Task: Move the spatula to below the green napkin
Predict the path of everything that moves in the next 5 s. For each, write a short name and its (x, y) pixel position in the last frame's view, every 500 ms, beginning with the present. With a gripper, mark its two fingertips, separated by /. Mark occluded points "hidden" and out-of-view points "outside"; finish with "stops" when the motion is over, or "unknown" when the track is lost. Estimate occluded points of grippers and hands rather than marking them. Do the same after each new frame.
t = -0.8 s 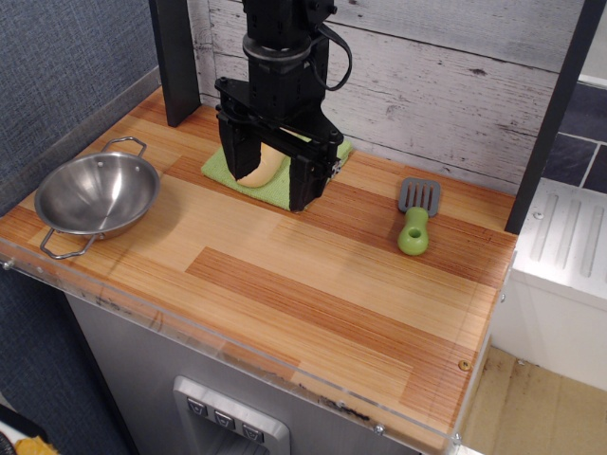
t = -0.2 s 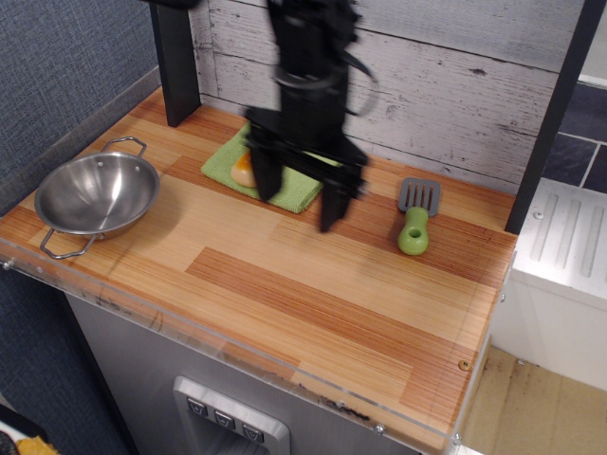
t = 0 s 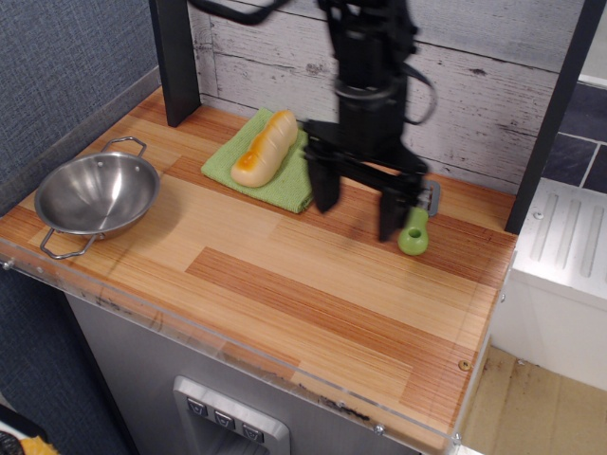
gray spatula with green handle: (416, 215) (416, 215) (416, 215) (417, 216) (415, 217) (349, 193) (253, 189) (225, 243) (226, 250) stops
black robot gripper: (324, 210)/(386, 239) (384, 224)/(450, 255) (381, 223)/(443, 259) (381, 230)/(435, 263) (386, 243)/(425, 266) (309, 220)/(339, 245) (203, 217)/(230, 243) (175, 268)/(201, 292) (172, 260)/(205, 295) (198, 221)/(243, 264) (245, 192)/(301, 236)

